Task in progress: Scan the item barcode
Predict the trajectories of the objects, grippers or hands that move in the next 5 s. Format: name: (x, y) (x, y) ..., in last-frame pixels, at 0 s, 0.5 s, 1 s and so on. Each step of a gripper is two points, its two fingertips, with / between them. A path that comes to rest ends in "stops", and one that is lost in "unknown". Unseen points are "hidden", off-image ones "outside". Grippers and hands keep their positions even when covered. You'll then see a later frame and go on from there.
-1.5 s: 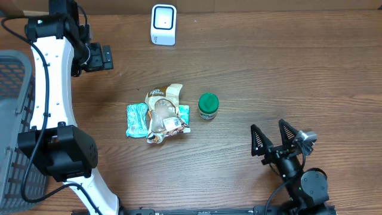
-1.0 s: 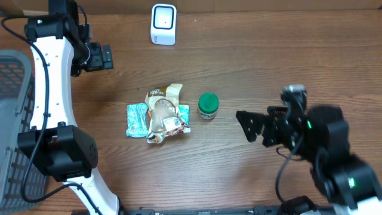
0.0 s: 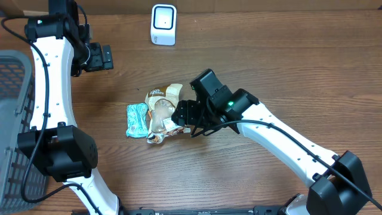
jar with green lid: hidden hidden (212, 108) (212, 108) (212, 108) (203, 102) (185, 86) (173, 62) (164, 23) (166, 5) (170, 5)
robot's right gripper: (176, 120)/(197, 121) (193, 106)/(217, 102) (200, 105)/(224, 100) (203, 106)/(226, 95) (204, 111)/(223, 100) (205, 108)/(219, 101) (175, 85)/(185, 79) (177, 70)/(188, 61) (163, 18)/(173, 5) (169, 13)/outside (170, 13)/outside

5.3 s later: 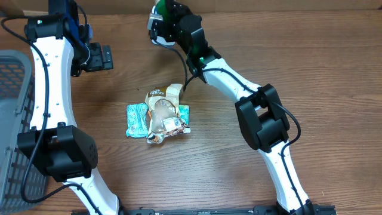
jar with green lid: (162, 7) (202, 37) (243, 68) (275, 92) stops
brown and clear snack pouch: (165, 113) (165, 113) (165, 113) (165, 113) (165, 113) (165, 113) (165, 113) (171, 121) (180, 126) (183, 123) (183, 123)
robot's right gripper: (162, 17)/(166, 3) (159, 25)/(171, 9) (241, 70)/(254, 67) (270, 87)/(287, 86) (265, 73)/(291, 76) (189, 90)/(207, 90) (169, 127)/(186, 126) (188, 124)/(190, 123) (197, 114)/(196, 104) (189, 71)/(208, 70) (149, 121)/(169, 120)

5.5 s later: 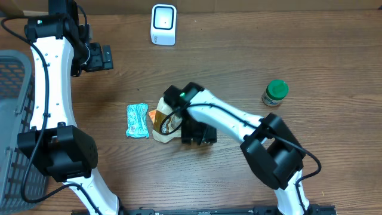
brown and clear snack pouch: (183, 122) (187, 119) (180, 117) (178, 115) (184, 116) (186, 117) (186, 120) (192, 121) (202, 119) (206, 119) (202, 119)
robot's right gripper: (195, 142)/(212, 141) (208, 108)/(224, 111) (183, 129)/(197, 136) (187, 122)/(194, 126) (197, 116)/(197, 116) (200, 110)/(217, 115) (187, 136)/(194, 139) (202, 127)/(202, 127) (212, 120)/(231, 116) (215, 131)/(231, 136) (208, 133)/(212, 135)

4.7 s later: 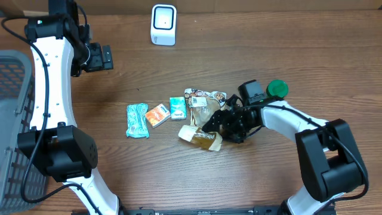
brown and clear snack pouch: (204, 119) (202, 117) (205, 112) (211, 115) (210, 118) (207, 117) (191, 108) (180, 88) (181, 42) (189, 4) (191, 2)
robot's right gripper: (205, 130)/(220, 137) (209, 131)/(209, 131) (215, 120)/(215, 120) (215, 110)/(234, 112) (212, 127)/(221, 132) (214, 124)/(214, 124) (194, 116)/(194, 116) (196, 110)/(196, 110) (193, 44)/(193, 44) outside (195, 1)/(195, 1)

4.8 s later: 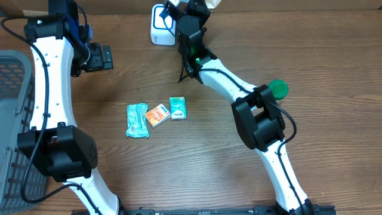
brown and clear snack pouch: (194, 1) (186, 3) (185, 4) (197, 2) (230, 29) (277, 75) (307, 106) (310, 111) stops
robot's right gripper: outside (190, 6)/(190, 6) (185, 7)/(185, 7) outside (215, 54)/(215, 54) (317, 88)/(317, 88) (307, 105)/(318, 112) (225, 70)/(237, 72) (182, 105)/(191, 106) (182, 114)/(187, 114) (189, 110)/(196, 111)

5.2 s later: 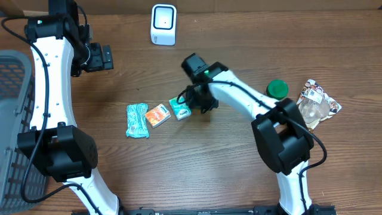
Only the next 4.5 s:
small teal tissue pack: (180, 108) (179, 107) (178, 103) (181, 100) (181, 100) hidden (189, 97) (188, 97) (178, 98) (175, 66)
robot's right gripper: (193, 106)/(201, 106) (175, 113)/(175, 113) (186, 118)/(186, 118) (187, 90)/(195, 90) (154, 96)/(166, 95) (167, 109)/(180, 108) (190, 85)/(206, 87) (193, 102)/(200, 104) (188, 106)/(188, 106) (178, 74)/(178, 74)

